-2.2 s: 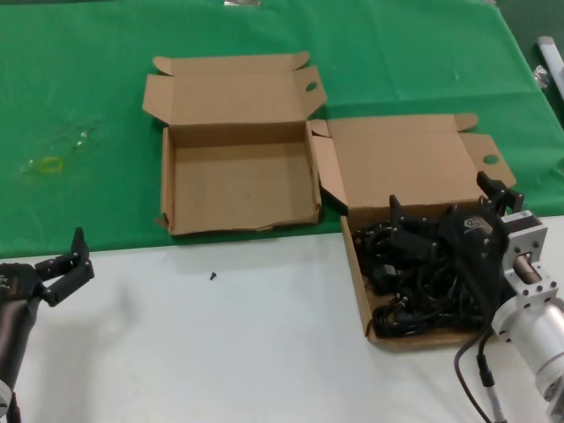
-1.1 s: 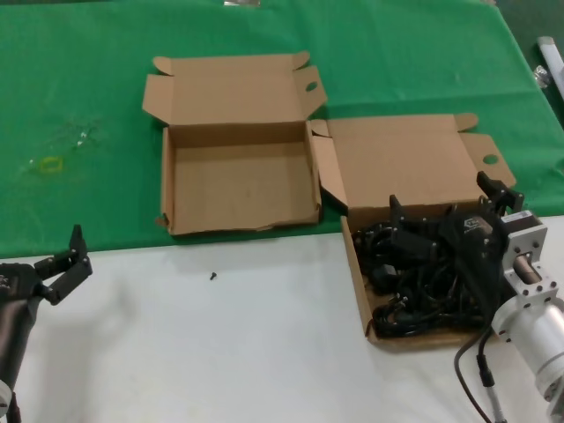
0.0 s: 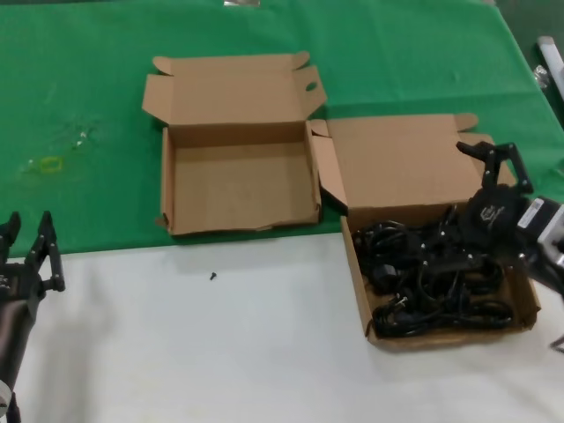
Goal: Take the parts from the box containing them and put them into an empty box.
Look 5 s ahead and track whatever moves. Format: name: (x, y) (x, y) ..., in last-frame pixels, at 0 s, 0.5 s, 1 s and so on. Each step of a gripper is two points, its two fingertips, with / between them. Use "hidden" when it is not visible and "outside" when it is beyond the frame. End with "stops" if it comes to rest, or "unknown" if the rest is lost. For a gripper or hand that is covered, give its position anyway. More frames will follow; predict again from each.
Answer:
black bundled power cord: (446, 264) (446, 264) (446, 264) (446, 264) (446, 264) (443, 262) (442, 253) (439, 225) (399, 192) (338, 166) (288, 153)
robot's left gripper: (19, 221)/(48, 219) (28, 219)/(39, 218) stops
robot's right gripper: (405, 228)/(461, 149) (444, 268)/(451, 170) (479, 284)/(461, 197) (479, 272)/(456, 196) (478, 276)/(456, 210) (465, 271)/(451, 231) (458, 260)/(452, 243) (461, 231)/(458, 218) (420, 188)/(418, 173) (353, 162)/(351, 148) (299, 160)/(297, 146)

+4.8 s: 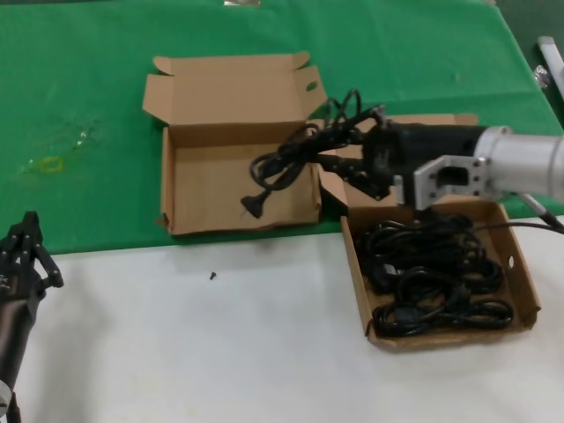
black bundled power cord: (301, 150) (268, 157) (256, 160) (254, 165) (251, 171) stops
robot's left gripper: (31, 219)/(37, 218) (31, 219)/(37, 218) (31, 219)/(37, 218) (31, 219)/(37, 218) (31, 219)/(37, 218) (31, 219)/(37, 218) (31, 219)/(37, 218) (25, 220)/(42, 219) (12, 223)/(54, 220) outside/(71, 225) outside/(78, 229)
robot's right gripper: (317, 157)/(315, 143) (281, 161)/(279, 147) (267, 163)/(265, 150) (255, 162)/(253, 150) (264, 172)/(260, 152) (281, 178)/(273, 131) (298, 183)/(290, 115) (300, 192)/(303, 112) (304, 197)/(331, 118) (318, 199)/(368, 130) (345, 200)/(413, 147)

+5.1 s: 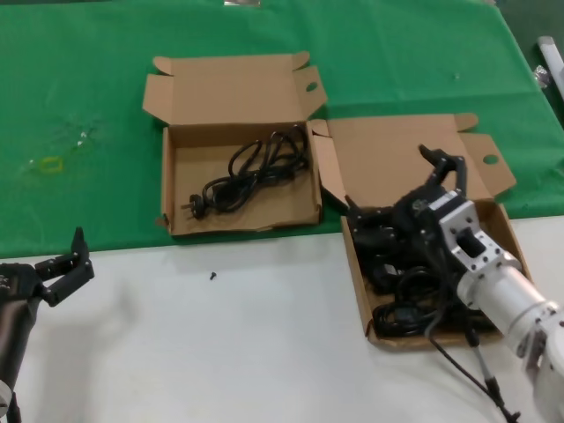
robot's right gripper: (352, 200)/(423, 152) (392, 201)/(474, 175) (399, 202)/(483, 179) stops

